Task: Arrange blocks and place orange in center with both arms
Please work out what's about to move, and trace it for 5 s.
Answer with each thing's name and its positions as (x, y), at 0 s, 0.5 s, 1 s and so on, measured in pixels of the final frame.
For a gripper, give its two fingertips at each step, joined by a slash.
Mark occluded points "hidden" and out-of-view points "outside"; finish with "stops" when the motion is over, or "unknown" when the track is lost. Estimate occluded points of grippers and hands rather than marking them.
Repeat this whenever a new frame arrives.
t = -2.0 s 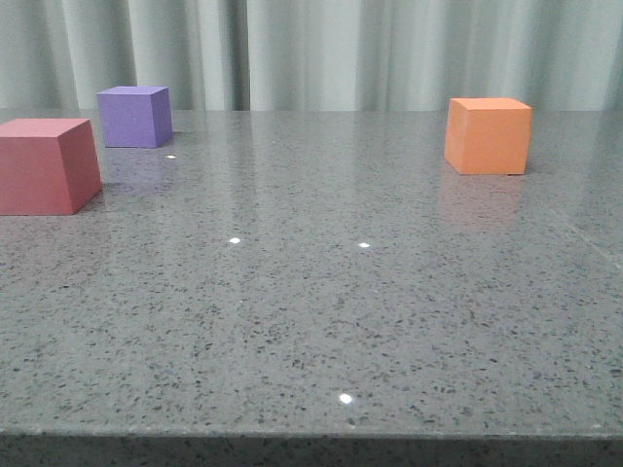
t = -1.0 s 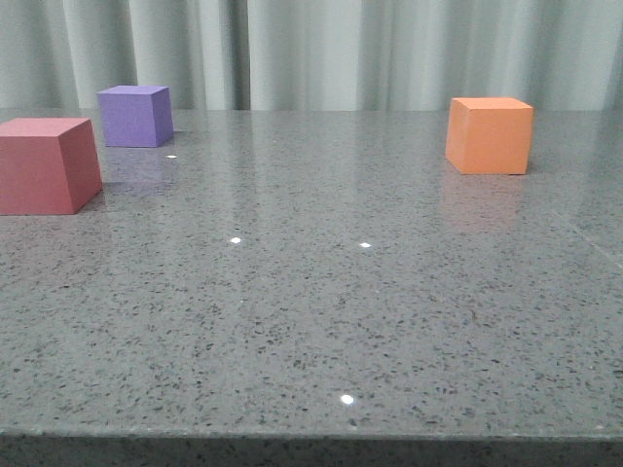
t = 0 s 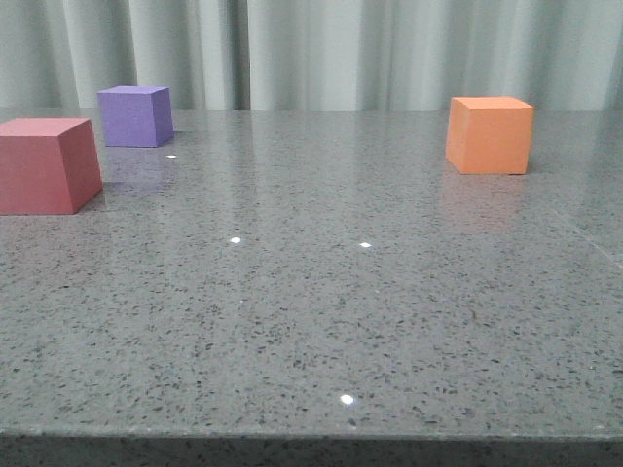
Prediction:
orange block: (490, 135) (490, 135) (490, 135) (489, 135) (407, 96) (318, 82) (285, 133) (282, 137) stops
right gripper: outside outside (461, 54)/(551, 64) (456, 107)/(540, 110) (375, 76)/(451, 76) (287, 71)/(357, 68) (247, 103)/(322, 105) (244, 72)/(331, 79) outside outside outside

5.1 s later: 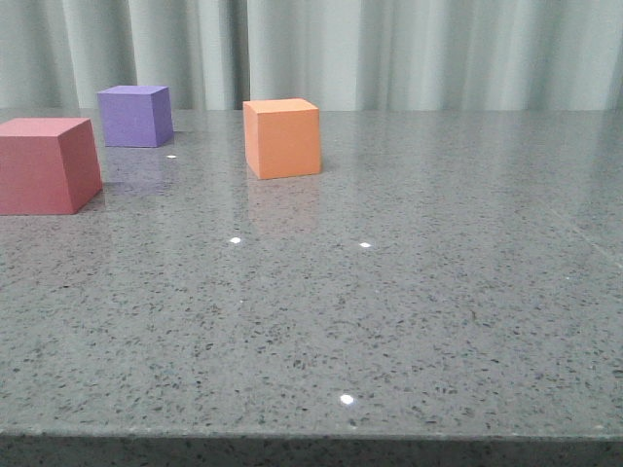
left gripper: outside outside outside outside outside outside outside (185, 25)/(286, 0) (194, 37)/(295, 11) (209, 58)/(311, 28) (220, 108)/(318, 82)

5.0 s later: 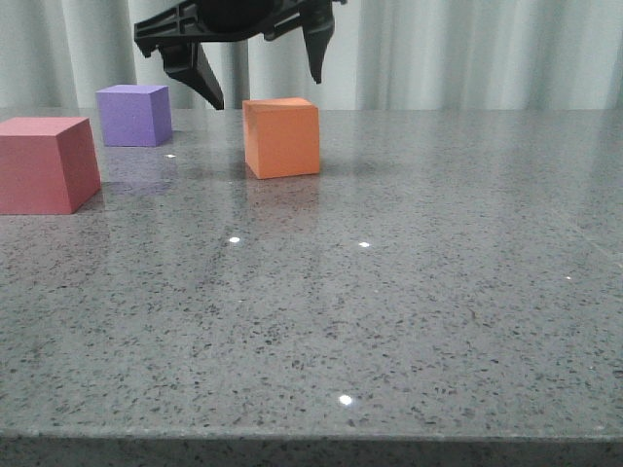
orange block: (282, 137) (278, 136) (274, 135) (192, 73) (108, 18) (92, 50) (76, 82) (81, 77) (93, 119) (96, 125) (98, 132)
left gripper: (220, 108)/(318, 82) (229, 127)/(316, 106) (239, 146)/(313, 130) (154, 79)/(232, 75) (65, 14)/(148, 23) (47, 44)/(129, 57) (30, 75)/(111, 90) (36, 72)/(116, 86) (51, 114)/(127, 128) (52, 119)/(129, 134) (54, 124)/(131, 140)

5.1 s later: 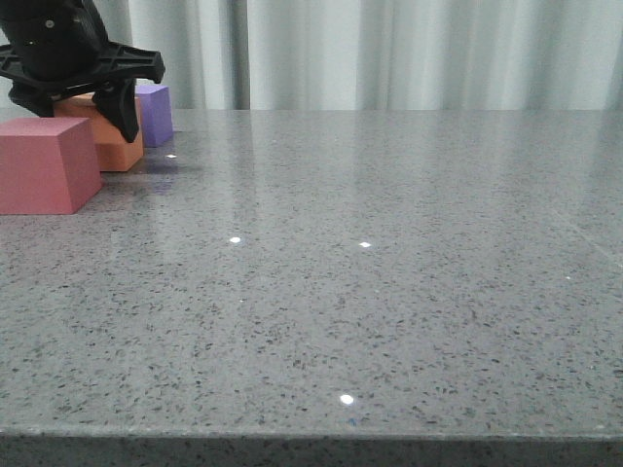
left gripper: (55, 125)/(131, 141) (29, 54)/(127, 56) outside outside outside outside outside outside outside outside outside

